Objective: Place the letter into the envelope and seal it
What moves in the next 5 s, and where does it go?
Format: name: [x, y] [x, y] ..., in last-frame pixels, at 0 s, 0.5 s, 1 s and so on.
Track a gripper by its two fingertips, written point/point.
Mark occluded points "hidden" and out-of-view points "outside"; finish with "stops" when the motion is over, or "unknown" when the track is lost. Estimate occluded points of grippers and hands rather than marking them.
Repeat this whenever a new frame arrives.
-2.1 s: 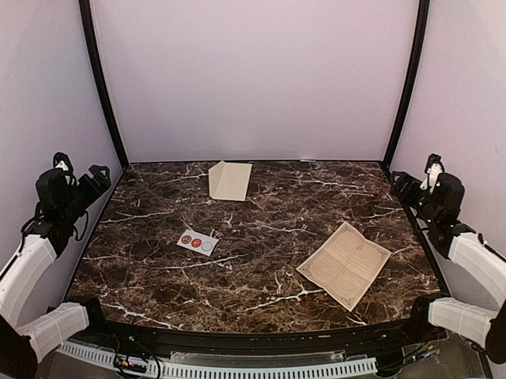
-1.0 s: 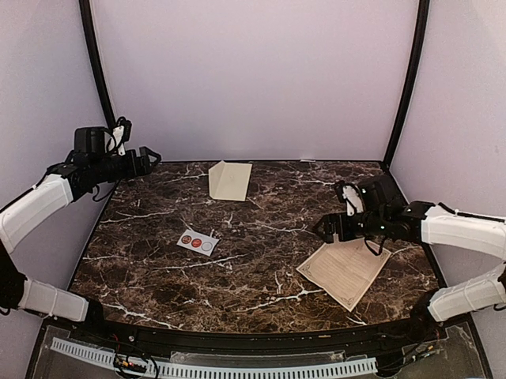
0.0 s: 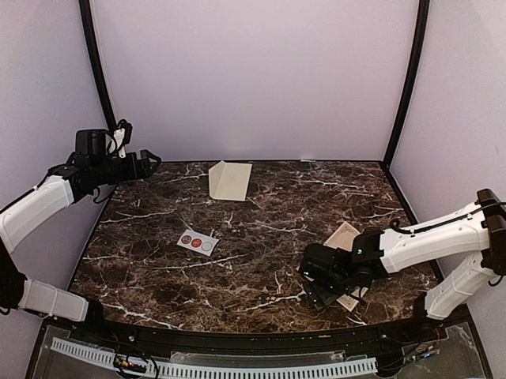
cream letter sheet with ornate border: [345, 265] [345, 265] [352, 257] [354, 257] [354, 257] [354, 257] [354, 257] [354, 257] [350, 256] [339, 225] [285, 187]
robot's left gripper: [138, 165]/[161, 161] [138, 165]/[161, 161] [137, 165]/[160, 161] [137, 165]/[161, 161] [140, 167]/[163, 163] [141, 167]/[164, 162] [142, 167]/[164, 162] [142, 167]/[164, 162] [143, 169]/[165, 164] [169, 172]/[187, 172] [197, 178]/[206, 184]
robot's right gripper: [312, 295]/[338, 277] [317, 290]/[337, 275] [326, 282]/[331, 279] [316, 269]/[318, 268] [338, 223]/[365, 226] [389, 234]/[410, 249] [384, 237]/[399, 254] [383, 242]/[392, 253] [384, 239]/[384, 240] [359, 193]/[359, 193] [292, 154]/[292, 154]

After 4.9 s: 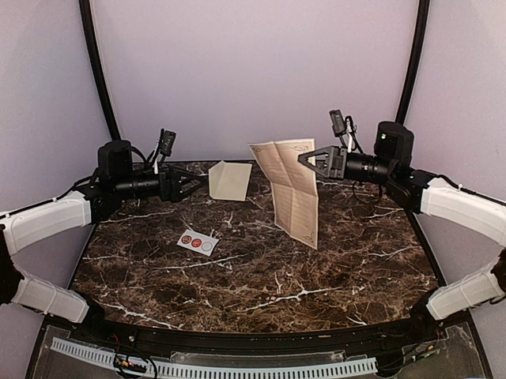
cream letter sheet with ornate border: [292, 189] [249, 180] [239, 179] [238, 185] [233, 195] [246, 229] [258, 266] [258, 268] [258, 266] [258, 252] [254, 246]
robot's left gripper: [196, 176]/[205, 181] [202, 180]/[208, 188] [214, 192]/[211, 198] [213, 196]/[213, 196] [203, 176]/[203, 177] [223, 210]/[223, 210] [237, 237]/[237, 238] [237, 240]/[237, 240] [237, 240]/[237, 240] [215, 189]/[218, 207] [221, 192]/[222, 210]
robot's right gripper: [299, 159]/[299, 159] [270, 139]/[270, 139] [269, 134]/[269, 134] [278, 162]/[282, 160] [316, 164]/[328, 162] [287, 178]/[303, 170] [268, 224]/[272, 216] [262, 247]/[263, 242] [261, 251]/[261, 251] [264, 235]/[264, 235] [257, 235]/[257, 235]

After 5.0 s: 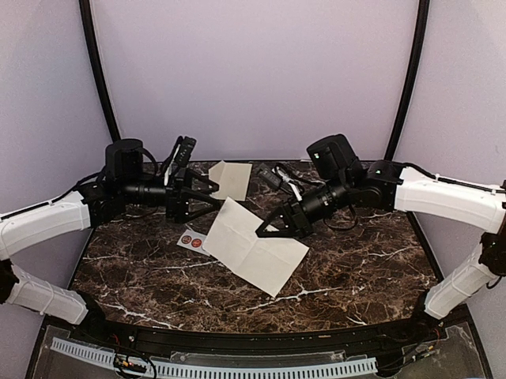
cream letter sheet with ornate border: [255, 246] [251, 246] [248, 246] [247, 244] [262, 243] [256, 234] [254, 243] [251, 228] [247, 207] [244, 187] [245, 198]
robot's left gripper: [219, 188]/[219, 206] [233, 220]/[232, 223] [230, 220]/[230, 220] [227, 218]/[227, 218] [193, 167]/[204, 189] [234, 209]/[238, 229] [244, 228]/[245, 241] [247, 236]/[247, 241] [247, 233]/[247, 233] [233, 180]/[233, 180] [233, 190]/[233, 190]
robot's right gripper: [257, 234]/[258, 233] [254, 234]/[254, 234] [260, 248]/[261, 245] [266, 251]/[266, 250] [268, 243]/[268, 243] [263, 234]/[263, 234] [259, 238]/[260, 238] [256, 240]/[256, 239] [257, 237]/[266, 227] [278, 200]/[289, 189] [258, 202]/[261, 191]

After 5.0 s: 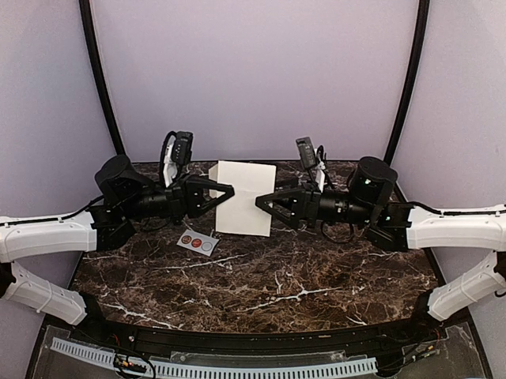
cream letter sheet with ornate border: [245, 198] [246, 203] [252, 204] [264, 202] [272, 202] [275, 206] [279, 209] [278, 211] [287, 208] [310, 197] [322, 202]
cream envelope: [230, 181] [230, 181] [230, 181] [230, 181] [230, 181] [230, 181] [230, 181] [231, 181] [242, 193] [261, 218] [269, 253]
robot's left gripper: [233, 190]/[233, 190] [233, 194]/[233, 194] [234, 196]/[234, 196] [219, 178]/[225, 182] [194, 180]/[212, 175] [197, 179]/[211, 174] [204, 186]/[213, 182] [211, 186]/[214, 185] [221, 188]/[222, 188] [240, 209]/[241, 209] [245, 244]/[245, 244]
robot's right gripper: [257, 202]/[259, 191] [253, 197]/[252, 192] [249, 195]/[249, 195] [260, 191]/[260, 191] [278, 192]/[278, 192] [283, 195]/[283, 195] [281, 199]/[281, 199] [279, 202]/[279, 202] [286, 198]/[286, 198] [313, 185]/[313, 185] [326, 191]/[326, 191]

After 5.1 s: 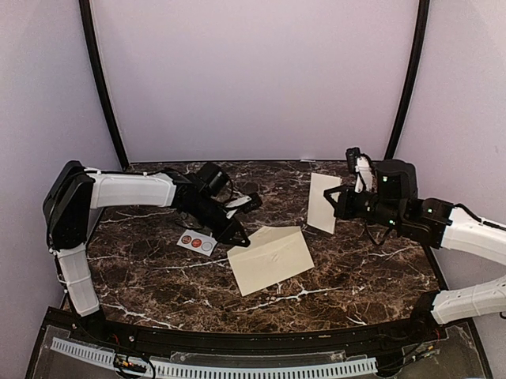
cream letter sheet with ornate border: [324, 203] [329, 215] [334, 230] [333, 245] [328, 252] [329, 250] [318, 238] [302, 226] [292, 223] [284, 223] [250, 209]
cream envelope: [270, 259] [274, 266] [274, 266] [274, 266] [276, 266] [288, 263] [292, 262] stops
robot's left gripper: [247, 243]/[248, 244] [230, 222]/[244, 228] [220, 268]/[233, 262] [227, 273]/[240, 267] [234, 266]/[247, 261] [249, 254]/[261, 249] [262, 243]/[274, 240] [265, 226]/[271, 226] [271, 223]/[272, 223] [269, 217]/[269, 217] [212, 185]/[212, 185]
robot's right gripper: [326, 192]/[327, 192] [332, 203]/[333, 203] [335, 221]/[335, 221] [334, 235]/[335, 235] [327, 244]/[328, 244] [329, 242]/[329, 242] [326, 216]/[327, 216] [303, 212]/[304, 212] [292, 215]/[292, 215] [287, 219]/[291, 214] [302, 228]/[318, 224]

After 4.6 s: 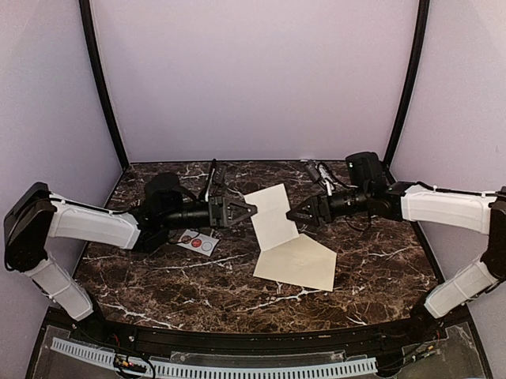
cream letter sheet with ornate border: [272, 217] [242, 206] [221, 199] [219, 197] [224, 202] [239, 213] [263, 227] [268, 227] [272, 235] [277, 246] [278, 252]
cream envelope: [296, 263] [296, 263] [291, 259] [278, 251] [263, 251] [256, 260] stops
robot's left gripper: [255, 209]/[255, 209] [208, 189]/[208, 189] [204, 192]/[204, 192] [201, 191]/[201, 191] [200, 190]/[200, 190] [217, 203]/[217, 203] [247, 215]/[247, 215] [249, 217]/[249, 217] [246, 212]/[249, 214] [228, 237]/[241, 233] [227, 257]/[239, 253]
robot's right gripper: [288, 215]/[298, 210] [301, 236]/[316, 231] [297, 249]/[298, 248] [292, 236]/[292, 236] [275, 240]/[279, 243] [286, 208]/[306, 217] [293, 217]/[298, 210] [271, 234]/[270, 229] [267, 225]/[267, 225] [276, 245]/[276, 245] [280, 251]/[281, 251]

